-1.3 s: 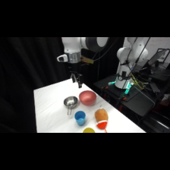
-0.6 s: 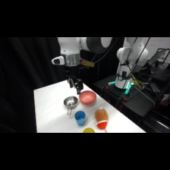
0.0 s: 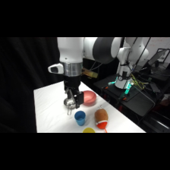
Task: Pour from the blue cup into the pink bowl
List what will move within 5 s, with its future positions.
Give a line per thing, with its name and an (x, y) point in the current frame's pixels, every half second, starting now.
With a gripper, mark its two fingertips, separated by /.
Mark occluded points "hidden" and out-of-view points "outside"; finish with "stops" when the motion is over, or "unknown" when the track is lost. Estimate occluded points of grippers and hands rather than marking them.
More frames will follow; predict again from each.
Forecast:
blue cup: (80, 118) (80, 118) (80, 118) (80, 118) (78, 116) (79, 110) (81, 95) (87, 91) (89, 89) (87, 89) (83, 88)
gripper: (70, 99)/(78, 108) (80, 109)/(88, 119) (80, 115)/(87, 126) (80, 118)/(85, 126) (80, 120)/(81, 120) (81, 113)/(81, 114) (83, 99)/(83, 99) (90, 91)/(90, 92) (91, 90)/(92, 90) (88, 90)/(88, 90) (84, 88)/(84, 88)

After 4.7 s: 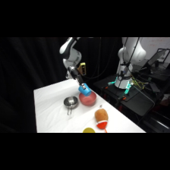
blue cup: (85, 90) (81, 88) (78, 88) (76, 92) (74, 102) (73, 106) (75, 110) (78, 113) (79, 115) stops
gripper: (86, 90)/(86, 89) (83, 87)/(82, 86) (79, 87)/(79, 87) (79, 94)/(79, 94) (79, 106)/(79, 106) (75, 109)/(75, 110) (78, 114)/(78, 114) (79, 117)/(80, 118) (81, 119)/(82, 120) (80, 112)/(84, 122) (77, 99)/(81, 109)

